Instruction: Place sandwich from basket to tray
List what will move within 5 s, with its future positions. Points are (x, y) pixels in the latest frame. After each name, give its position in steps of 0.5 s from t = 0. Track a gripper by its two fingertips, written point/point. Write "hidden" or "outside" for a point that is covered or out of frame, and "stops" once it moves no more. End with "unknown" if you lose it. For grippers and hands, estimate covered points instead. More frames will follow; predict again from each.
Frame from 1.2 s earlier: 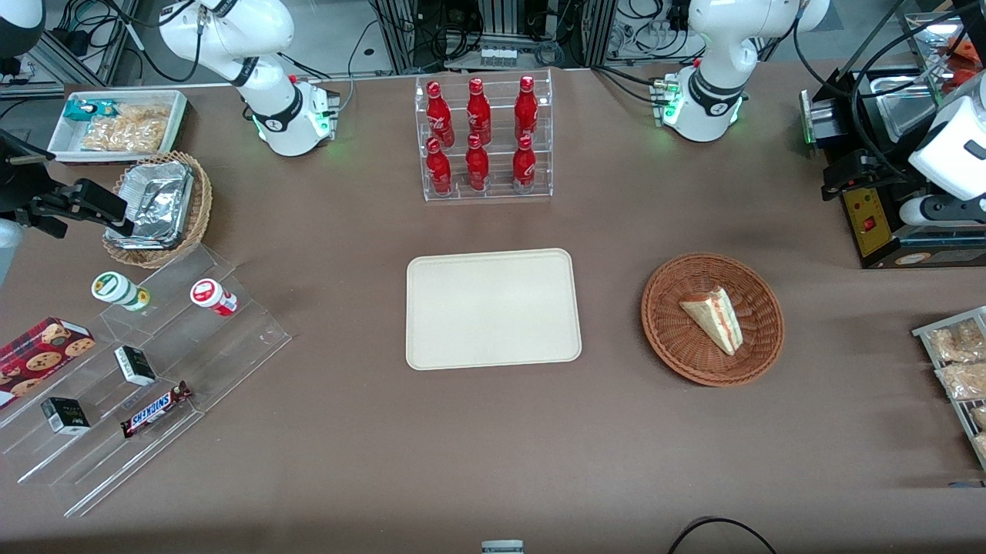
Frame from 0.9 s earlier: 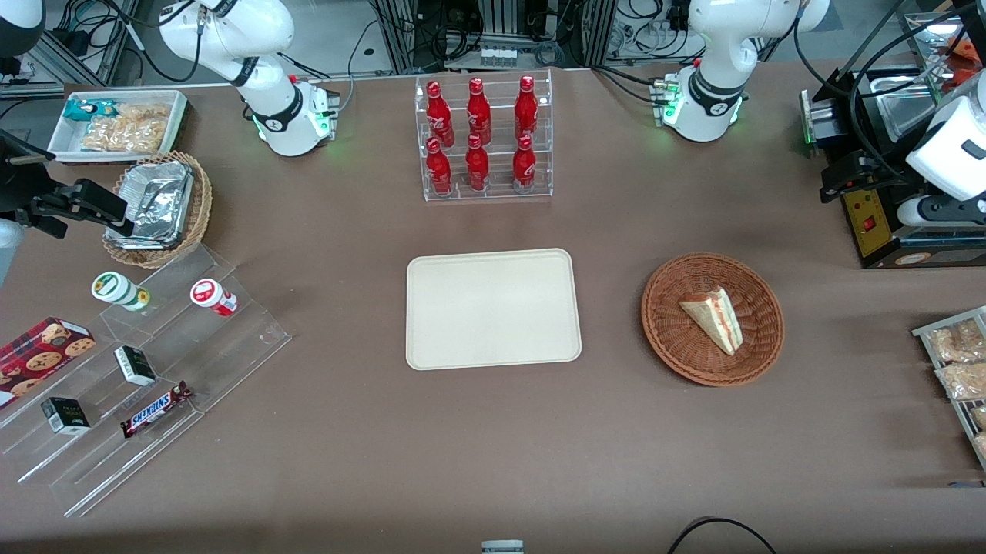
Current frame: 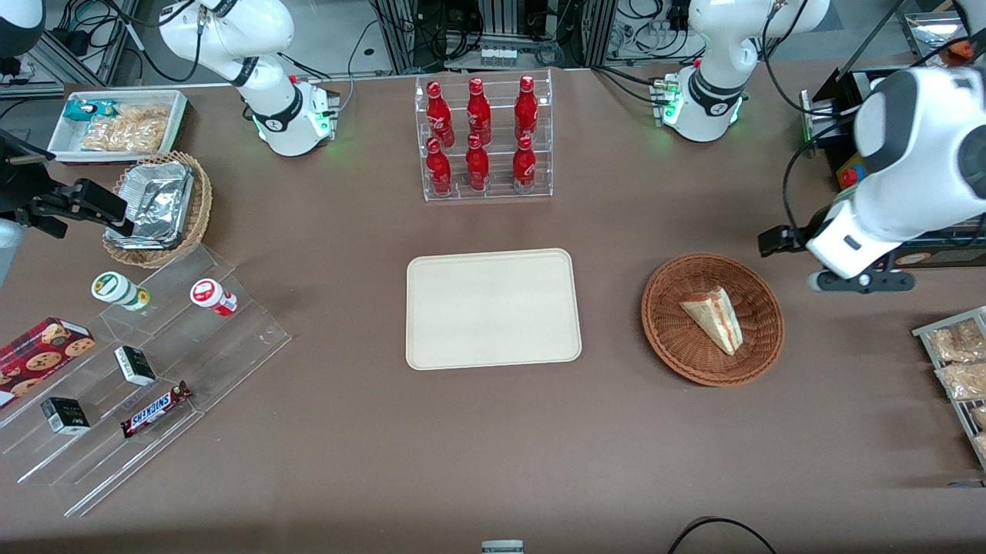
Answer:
triangular sandwich: (713, 319) (713, 319) (713, 319) (713, 319) (713, 319) (712, 318) (694, 317) (642, 317) (570, 317) (540, 313) (510, 310)
gripper: (764, 252)/(817, 252) (730, 275)/(776, 269) (722, 292)/(758, 268) (715, 305)/(742, 275) (704, 317)/(730, 288) (706, 311)/(718, 298) (699, 297)/(705, 295) (648, 293)/(655, 292) (571, 297)/(577, 297) (515, 295)/(522, 294) (489, 296)/(495, 294)

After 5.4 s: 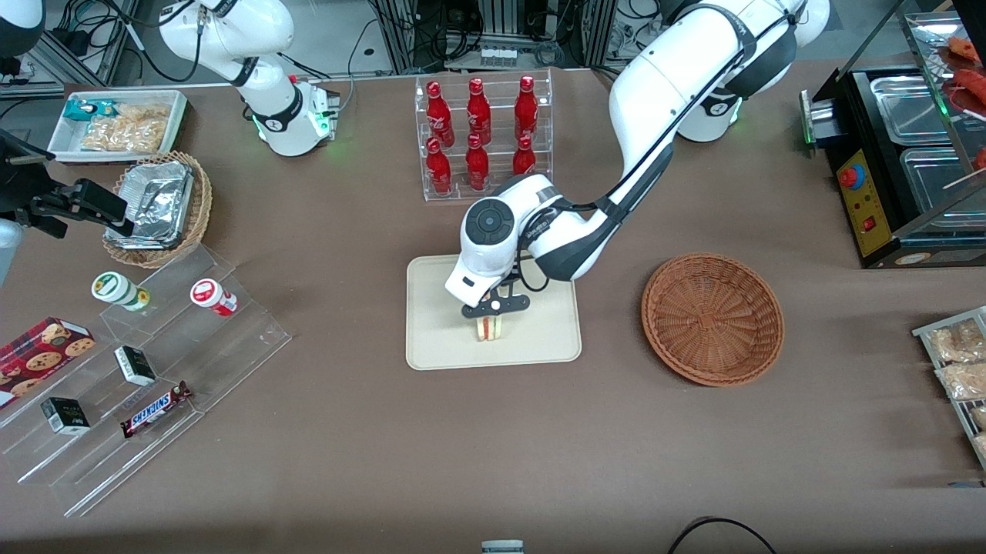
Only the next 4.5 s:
gripper: (484, 290)/(490, 289) (482, 288)/(491, 287) (463, 294)/(499, 287) (486, 296)/(531, 283) (560, 309)/(603, 288) (637, 303)/(684, 286) (693, 268)/(745, 258) (743, 232)/(800, 228) (792, 217)/(853, 219) (820, 213)/(881, 216)

